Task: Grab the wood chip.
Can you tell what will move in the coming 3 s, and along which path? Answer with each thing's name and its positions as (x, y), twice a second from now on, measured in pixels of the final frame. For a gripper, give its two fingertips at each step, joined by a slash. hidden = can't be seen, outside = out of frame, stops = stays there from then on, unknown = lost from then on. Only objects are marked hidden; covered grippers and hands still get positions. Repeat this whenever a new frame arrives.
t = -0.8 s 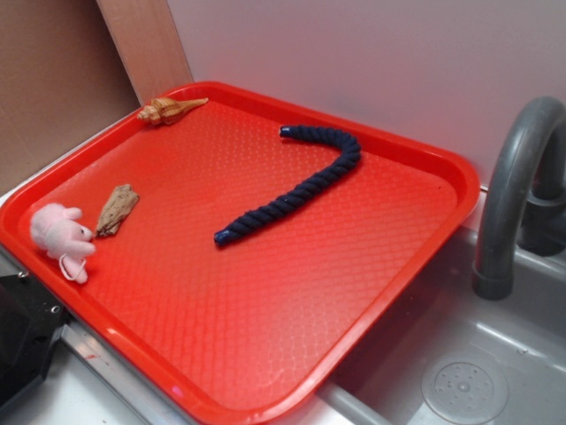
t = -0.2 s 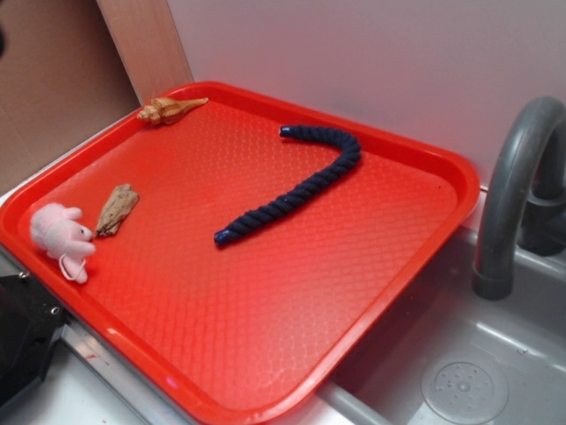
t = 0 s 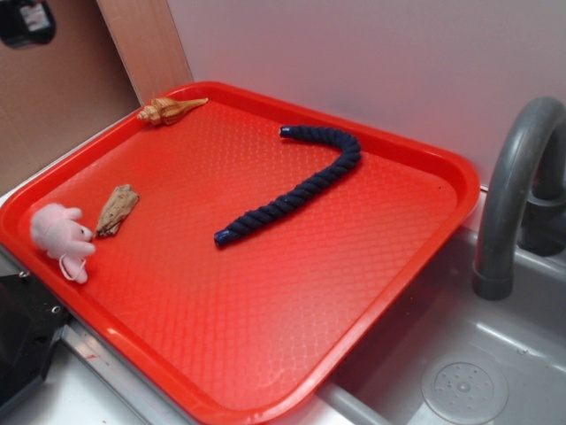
brown wood chip: (117, 211) (117, 211) (117, 211) (117, 211) (118, 212) (115, 200) (119, 89)
black robot gripper: (0, 58)/(20, 45) (32, 120)/(84, 107) (73, 182)/(123, 178) (92, 204)/(136, 211) (103, 209)/(134, 218) (100, 199)/(131, 204) (96, 91)/(136, 88)

